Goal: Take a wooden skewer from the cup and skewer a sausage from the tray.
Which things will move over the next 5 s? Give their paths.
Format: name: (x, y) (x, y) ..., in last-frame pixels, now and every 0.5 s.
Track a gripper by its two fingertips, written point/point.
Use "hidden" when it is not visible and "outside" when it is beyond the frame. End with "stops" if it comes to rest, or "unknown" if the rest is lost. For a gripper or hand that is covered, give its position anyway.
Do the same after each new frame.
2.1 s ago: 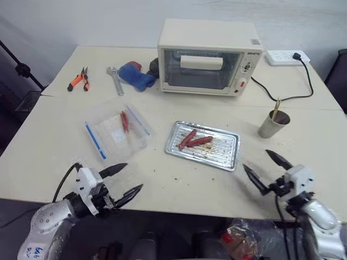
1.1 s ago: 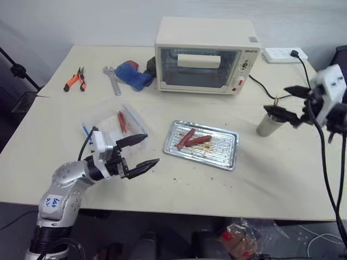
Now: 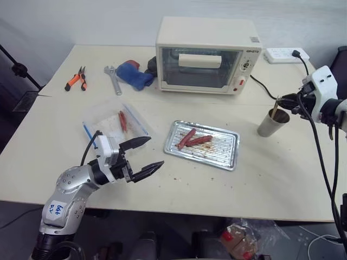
wooden skewer: (272, 114) (272, 114) (278, 112) (280, 111) (280, 111) (280, 111) (280, 112) (279, 113) (262, 108) (241, 102) (215, 103)
metal cup: (273, 123) (273, 123) (281, 118) (282, 119) (282, 119) (282, 119) (282, 119) (282, 119) hidden hidden (288, 122)
second wooden skewer: (272, 113) (272, 113) (278, 111) (280, 110) (280, 110) (280, 110) (281, 110) (282, 109) hidden hidden (288, 113)
left gripper: (151, 138)/(164, 161) (152, 137)/(165, 161) (152, 137)/(165, 161) (153, 138)/(166, 161) (153, 138)/(166, 161) (153, 138)/(166, 162) (153, 138)/(166, 162) (153, 138)/(166, 162) (161, 132)/(175, 156) (171, 125)/(185, 149) (179, 114)/(197, 138)
right gripper: (276, 101)/(281, 97) (273, 100)/(279, 96) (275, 99)/(279, 96) (274, 100)/(286, 92) (268, 109)/(285, 97) (266, 112)/(284, 99) (267, 110)/(283, 99) (268, 110)/(282, 101) (259, 99)/(268, 94) (245, 86)/(250, 83) (226, 83)/(228, 81)

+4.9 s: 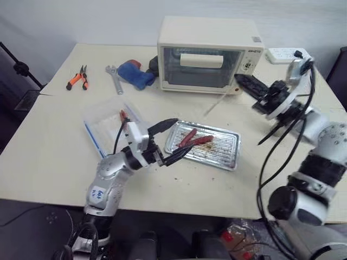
wooden skewer: (223, 97) (204, 111) (199, 115) (194, 113) (139, 133) (100, 146) (101, 146) (108, 144) (111, 144) (114, 145) (132, 158)
red sausage: (200, 141) (199, 140) (199, 140) (200, 140) (200, 141) (196, 141) (196, 142) (197, 147) stops
clear plastic box with blue clips: (117, 130) (115, 130) (115, 129) (117, 129) (116, 129) (111, 130) stops
left gripper: (178, 119)/(194, 144) (187, 108)/(205, 130) (196, 109)/(205, 119) (194, 110)/(197, 113) (143, 129)/(146, 132) (105, 142)/(107, 145) (106, 142)/(108, 145) (112, 141)/(114, 144) (115, 141)/(118, 144) (119, 141)/(121, 144) (138, 155)/(139, 159)
right gripper: (234, 76)/(236, 74) (213, 94)/(215, 92) (206, 100)/(208, 98) (213, 103)/(216, 101) (241, 164)/(246, 147) (226, 159)/(231, 136) (201, 153)/(204, 135) (186, 151)/(186, 142) (187, 150)/(188, 142) stops

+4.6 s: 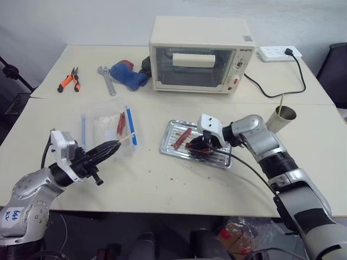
wooden skewer: (114, 145) (135, 159) (154, 162) (156, 163) (156, 163) (156, 163) (160, 161) (165, 157) (171, 161) (140, 149) (91, 127)
red sausage: (199, 148) (198, 148) (195, 155) (195, 157) (196, 157) (196, 157) (192, 157) (194, 154) (196, 160) (167, 138) (97, 105)
left gripper: (119, 141)/(121, 144) (141, 156)/(143, 160) (158, 160)/(159, 164) (159, 161)/(160, 165) (160, 161)/(160, 165) (160, 160)/(160, 164) (163, 159)/(164, 163) (169, 155)/(169, 159) (175, 159)/(175, 163) (144, 146)/(145, 149) (89, 124)/(93, 124)
right gripper: (189, 148)/(190, 142) (187, 152)/(188, 146) (184, 160)/(184, 154) (184, 161)/(184, 155) (184, 161)/(184, 155) (184, 161)/(185, 155) (181, 162)/(181, 156) (181, 160)/(180, 152) (176, 170)/(171, 153) (210, 168)/(208, 136) (226, 157)/(242, 125)

